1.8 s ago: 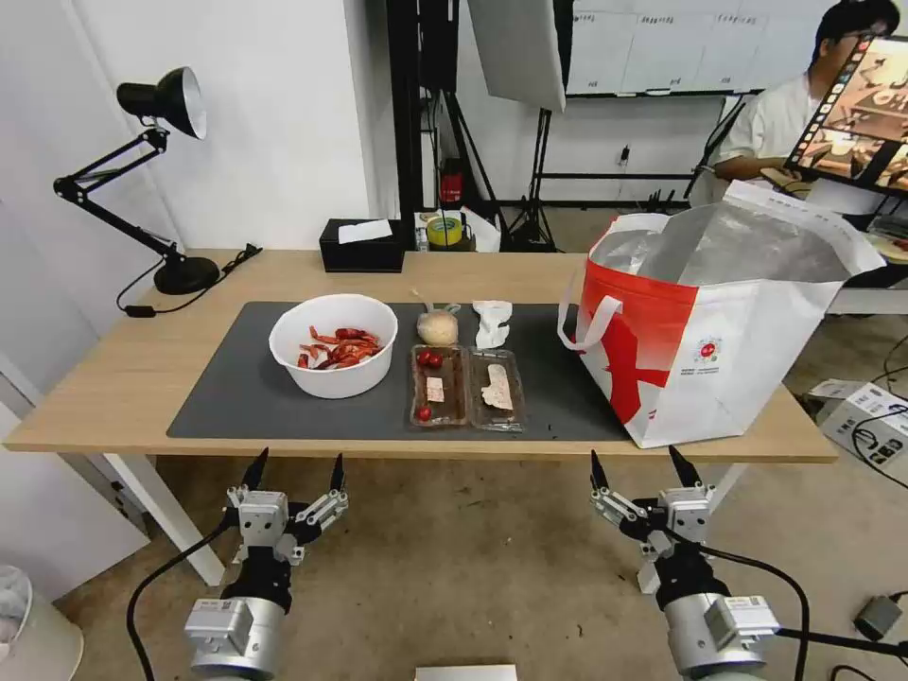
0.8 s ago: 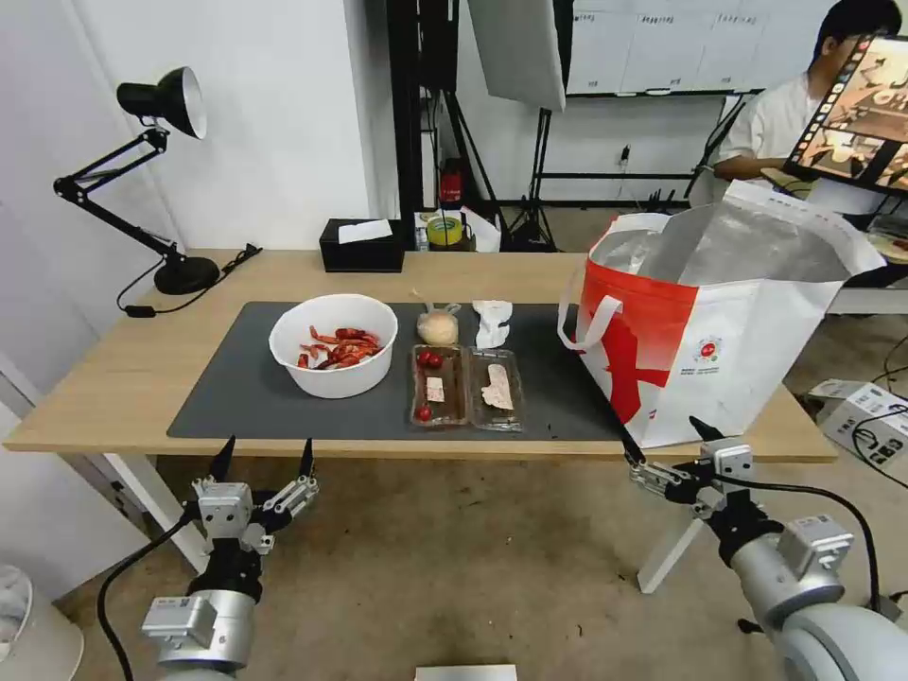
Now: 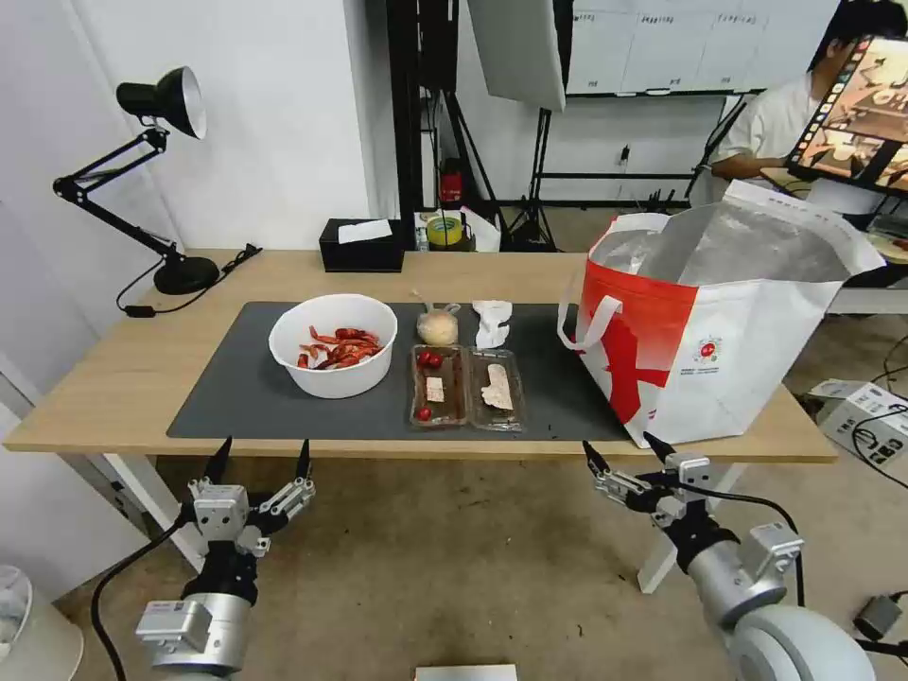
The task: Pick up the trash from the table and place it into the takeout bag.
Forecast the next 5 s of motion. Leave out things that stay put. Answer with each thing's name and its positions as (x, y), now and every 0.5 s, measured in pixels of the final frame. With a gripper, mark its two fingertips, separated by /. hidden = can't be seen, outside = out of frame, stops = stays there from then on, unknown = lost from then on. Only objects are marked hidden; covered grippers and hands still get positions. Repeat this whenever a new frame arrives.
robot's left gripper: (228, 443)/(308, 443) (231, 446)/(311, 448) (232, 463)/(309, 464) (232, 475)/(307, 477) (221, 480)/(297, 481) (221, 482)/(297, 484) (220, 484)/(295, 486) stops
robot's right gripper: (648, 438)/(586, 446) (596, 403)/(556, 385) (519, 421)/(498, 373) (492, 441)/(477, 391) (479, 441)/(468, 389) (470, 432)/(462, 380) (472, 434)/(464, 382) (474, 433)/(466, 382) (476, 432)/(468, 381) (485, 426)/(477, 376) (495, 414)/(485, 365)

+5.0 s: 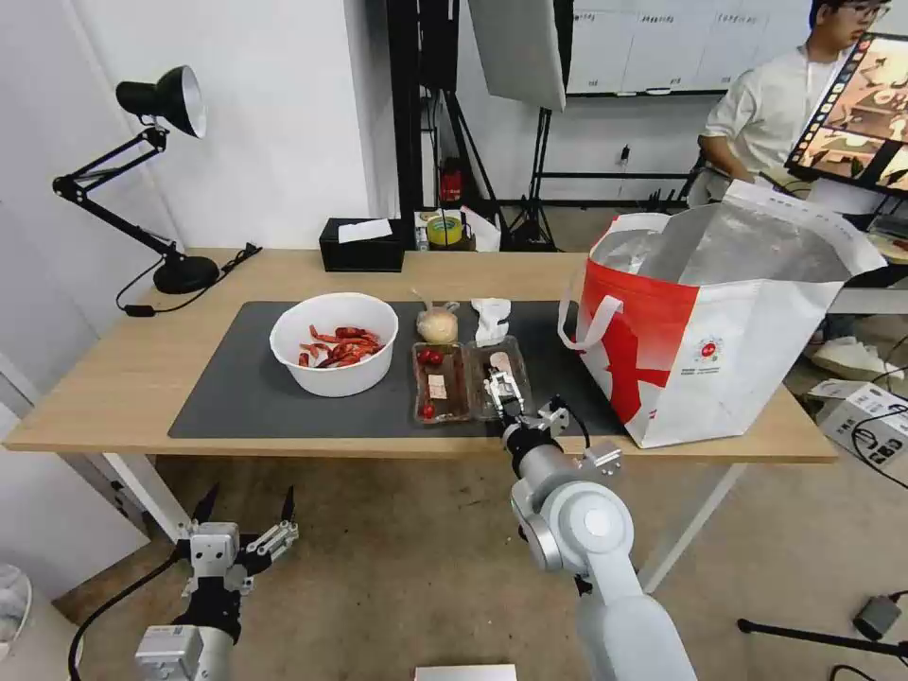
clear plastic clamshell box: (472, 380) (459, 375) (449, 377) stops
robot's left gripper: (215, 489)/(293, 490) (209, 489)/(288, 488) (205, 491)/(285, 490) (200, 483)/(282, 482) (202, 474)/(283, 474) (202, 471)/(283, 472) (203, 466)/(284, 467) (217, 457)/(295, 460) (287, 410)/(346, 411) (349, 412)/(397, 409) (375, 406)/(409, 390)
robot's right gripper: (495, 414)/(485, 365) (503, 375)/(484, 329) (436, 388)/(410, 342) (463, 349)/(426, 317) (467, 316)/(435, 327) (434, 338)/(429, 341) (437, 350)/(437, 350) (443, 357)/(443, 357) (437, 346)/(437, 346) (434, 334)/(434, 334) (431, 341)/(431, 341)

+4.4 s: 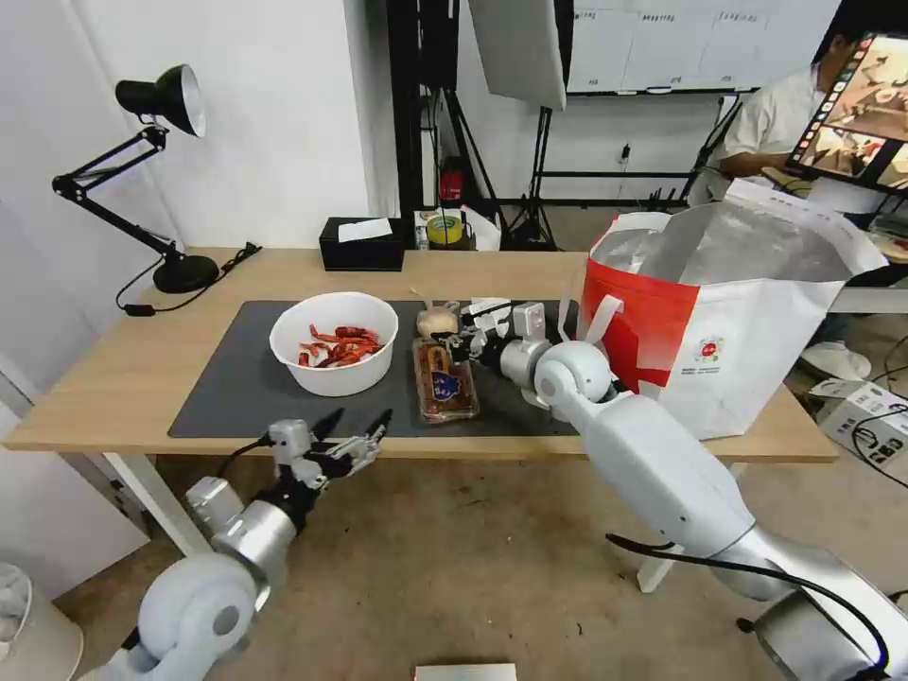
robot's left gripper: (339, 413)/(389, 412) (367, 413)/(405, 401) (390, 402)/(421, 384) (391, 404)/(425, 385) (397, 402)/(431, 382) (405, 400)/(439, 381) (415, 394)/(449, 375) (420, 394)/(449, 377) (436, 389)/(447, 383) (440, 390)/(440, 390) (436, 386)/(436, 386)
robot's right gripper: (435, 337)/(434, 337) (432, 338)/(432, 338) (434, 346)/(434, 346) (439, 343)/(439, 343) (441, 344)/(441, 344) (442, 344)/(442, 344) (444, 344)/(444, 344) (446, 342)/(446, 342) (447, 343)/(447, 343) (447, 342)/(446, 342) (453, 330)/(453, 330)

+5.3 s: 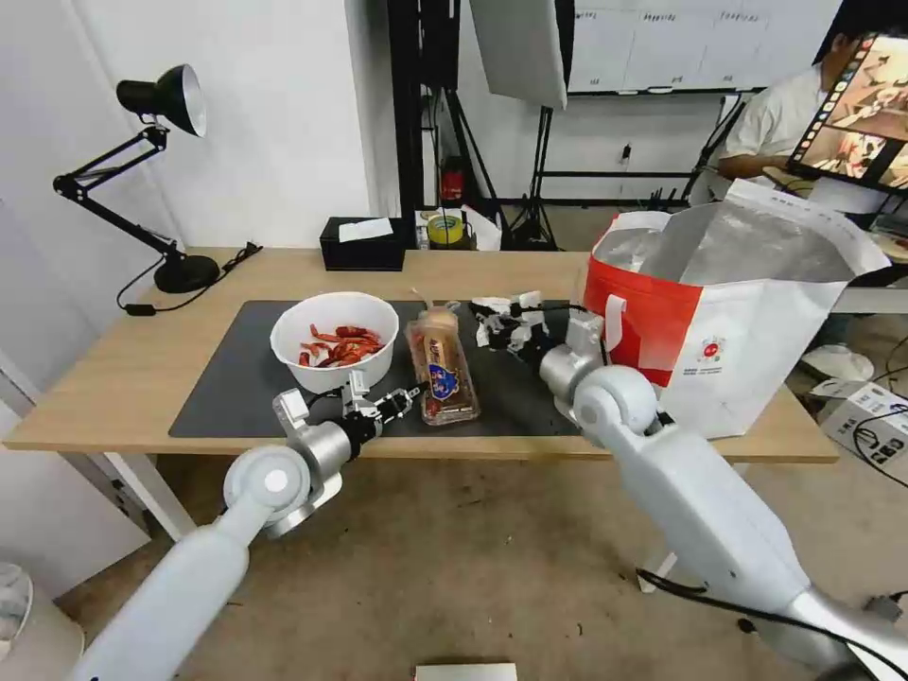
clear plastic clamshell box: (443, 372) (441, 366) (455, 331) (484, 272) (545, 214) (617, 191) (662, 211) hidden hidden hidden hidden
robot's left gripper: (427, 384)/(428, 384) (426, 380)/(427, 380) (435, 343)/(435, 343) (457, 286)/(457, 286) (526, 222)/(526, 222) (607, 192)/(608, 192) (649, 234)/(649, 234) (653, 251)/(674, 250) (607, 213)/(663, 211) (466, 277)/(515, 302) (369, 334)/(419, 363)
robot's right gripper: (474, 307)/(474, 307) (535, 355)/(520, 359) (614, 398)/(563, 410) (643, 439)/(579, 448) (641, 457)/(578, 466) (623, 471)/(560, 480) (620, 472)/(558, 482) (620, 472)/(559, 480) (614, 471)/(553, 480) (614, 459)/(552, 468) (626, 449)/(561, 460)

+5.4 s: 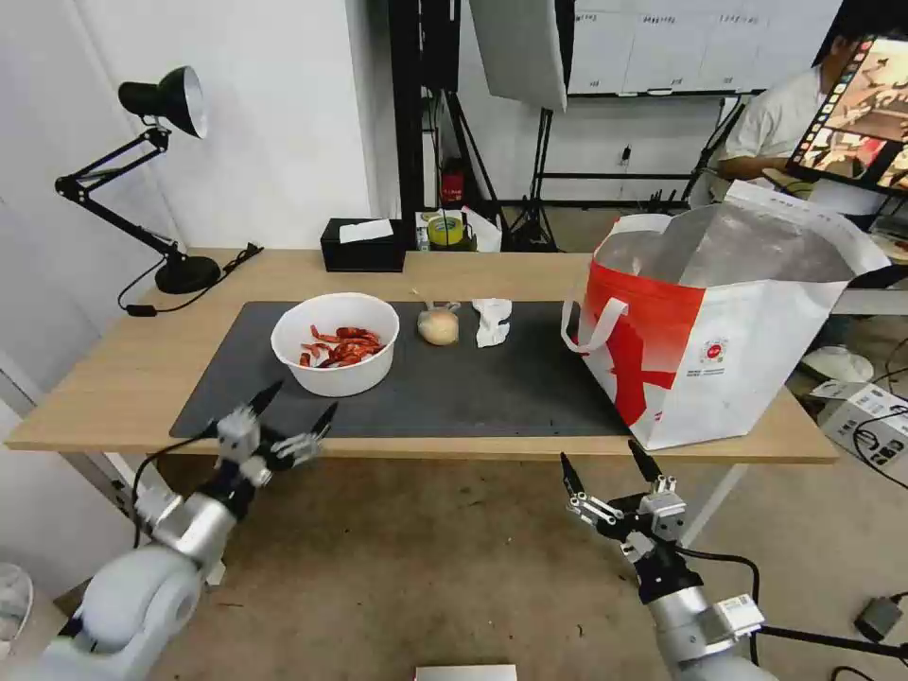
robot's left gripper: (283, 381)/(339, 403) (234, 441)/(295, 454) (232, 445)/(294, 458) (240, 447)/(300, 460) (271, 421)/(327, 439) (263, 425)/(319, 442) (253, 433)/(310, 449) stops
robot's right gripper: (629, 445)/(564, 457) (628, 458)/(563, 471) (623, 468)/(559, 481) (618, 469)/(555, 481) (612, 429)/(548, 444) (556, 384)/(499, 403) (541, 345)/(485, 357) (551, 338)/(495, 342) (542, 341)/(488, 342) (529, 318)/(475, 317) (526, 305)/(473, 304)

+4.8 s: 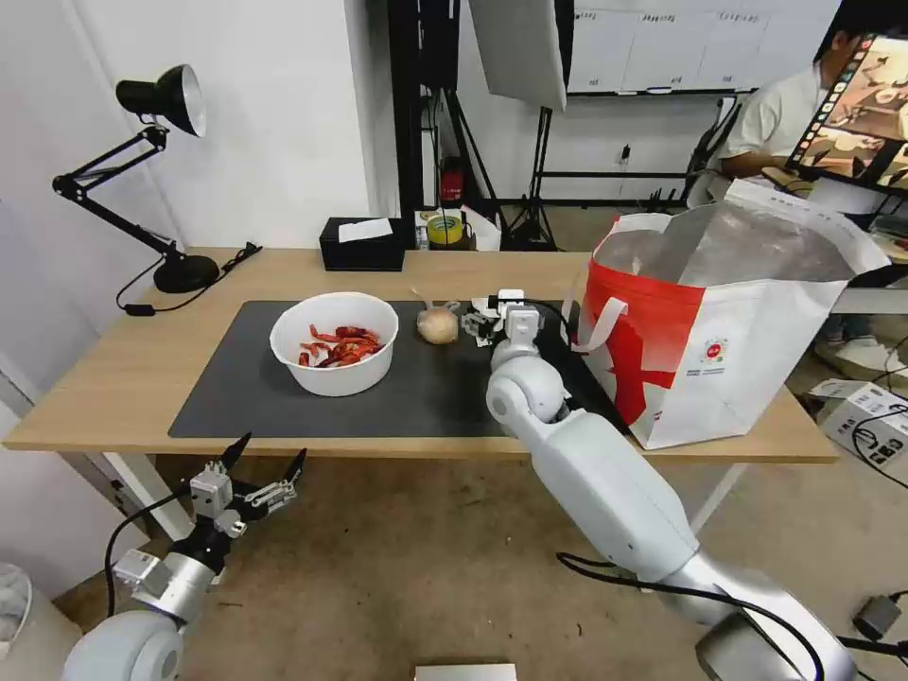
crumpled white tissue: (491, 322) (491, 322) (491, 322) (491, 322) (491, 322) (491, 322) (491, 322) (491, 321) (488, 318) (485, 302) (481, 268)
robot's left gripper: (248, 437)/(305, 452) (255, 440)/(312, 455) (257, 441)/(313, 456) (259, 440)/(315, 455) (260, 440)/(316, 455) (260, 439)/(316, 455) (262, 439)/(317, 455) stops
robot's right gripper: (526, 308)/(473, 307) (527, 310)/(476, 310) (517, 314)/(468, 318) (516, 316)/(467, 321) (512, 320)/(464, 325) (514, 326)/(467, 330) (515, 328)/(471, 331) (507, 330)/(484, 331) (500, 333)/(498, 333) (503, 312)/(502, 312) (502, 286)/(501, 286)

